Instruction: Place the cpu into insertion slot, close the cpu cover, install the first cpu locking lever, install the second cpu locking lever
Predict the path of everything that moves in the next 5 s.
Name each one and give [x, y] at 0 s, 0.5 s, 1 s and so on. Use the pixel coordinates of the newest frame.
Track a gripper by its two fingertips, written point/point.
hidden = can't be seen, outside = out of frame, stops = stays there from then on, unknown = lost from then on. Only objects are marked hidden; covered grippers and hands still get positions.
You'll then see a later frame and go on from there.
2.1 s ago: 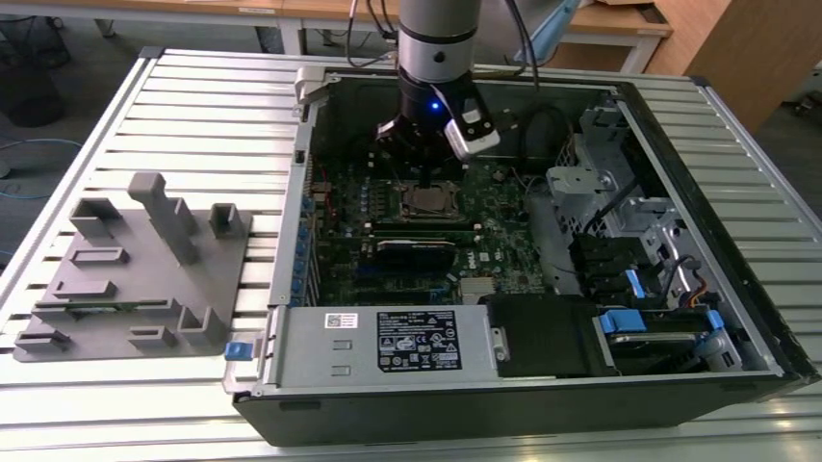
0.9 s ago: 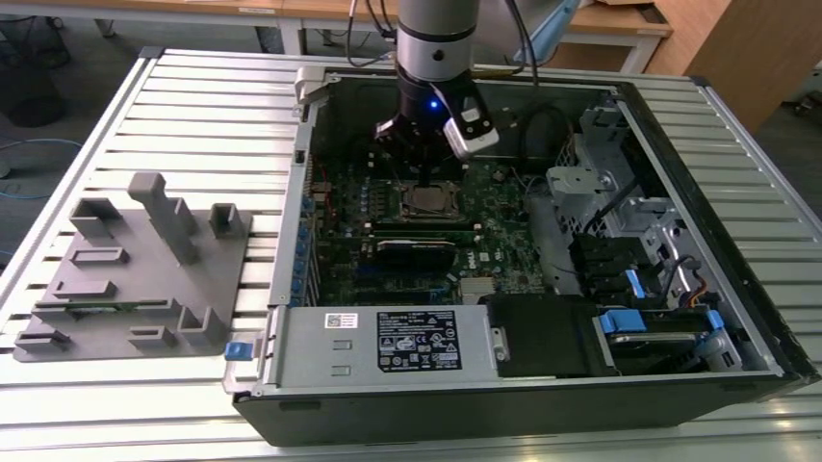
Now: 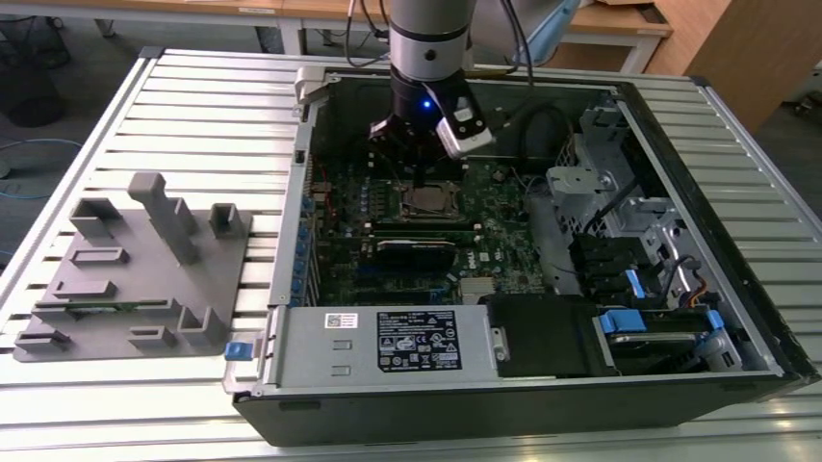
gripper: [420, 194]/[420, 194] [420, 194]/[419, 194] [419, 194]/[418, 194] [416, 194]/[415, 194] [412, 194]/[412, 194] [409, 194]/[408, 194] [408, 194]/[407, 194] [408, 192]/[408, 192] [407, 191]/[406, 191] stops

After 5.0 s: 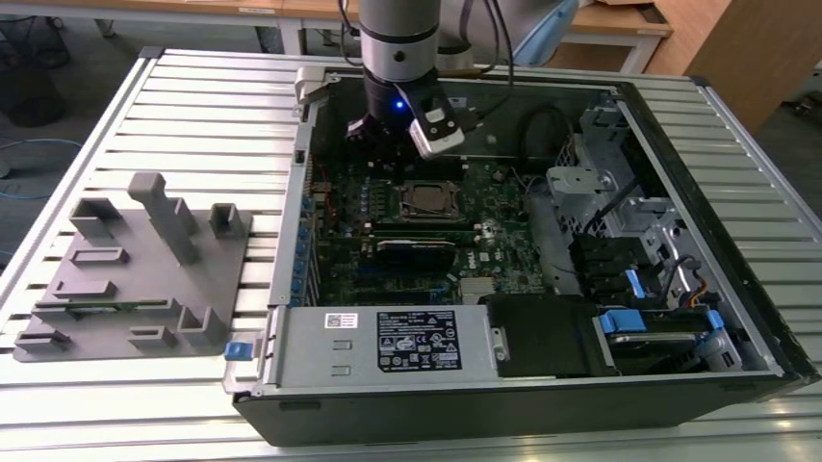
gripper: [401, 191]/[401, 191] [401, 189]/[401, 189] [401, 188]/[400, 188] [399, 184]/[399, 184] [396, 178]/[396, 178] [392, 179]/[391, 179] [388, 177]/[388, 177] [387, 176]/[386, 176] [380, 176]/[379, 176] [374, 174]/[374, 174] [372, 172]/[372, 172]

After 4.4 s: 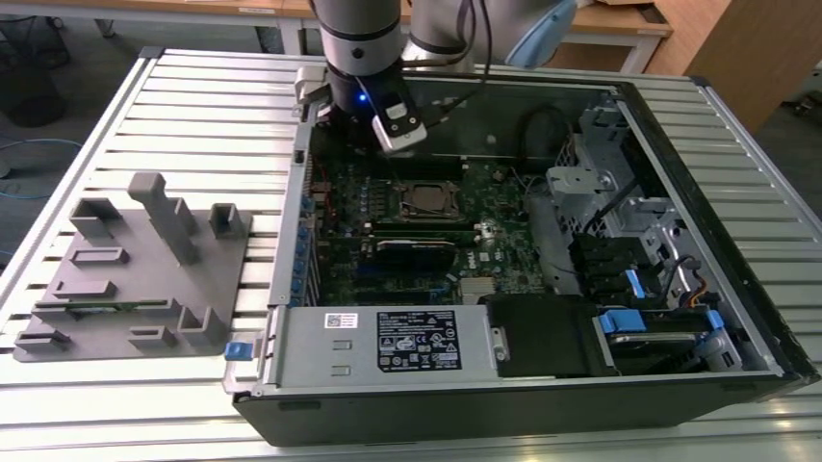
metal cpu locking lever: [390, 168] [390, 168] [390, 168] [390, 167] [389, 167] [389, 167] [389, 167] [391, 166] [397, 165] [403, 165] [409, 166]
gripper: [375, 175]/[375, 175] [373, 172]/[372, 172] [372, 172]/[372, 172] [372, 168]/[371, 168] [371, 168]/[371, 168] [371, 165]/[371, 165] [371, 163]/[371, 163] [378, 163]/[378, 163] [389, 164]/[389, 164] [399, 165]/[399, 165] [407, 166]/[406, 166]

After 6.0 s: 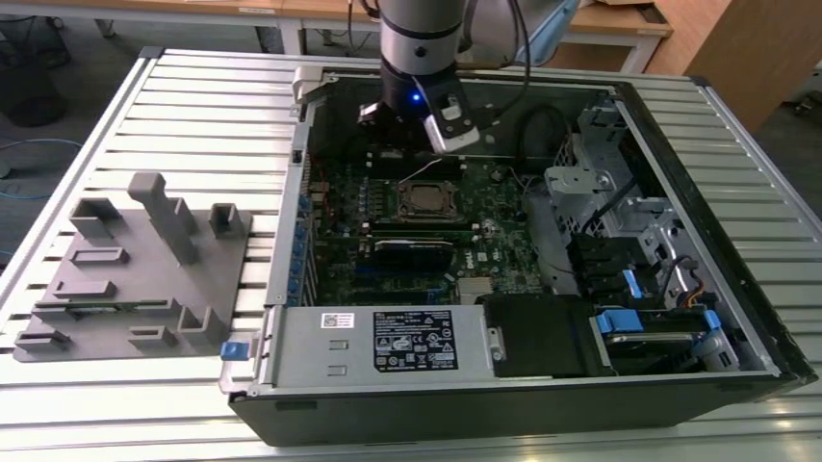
gripper: [409, 175]/[408, 175] [411, 175]/[411, 175] [411, 175]/[411, 175] [412, 175]/[411, 175] [417, 176]/[417, 176] [424, 176]/[424, 176] [428, 178]/[427, 178] [427, 177]/[427, 177] stops

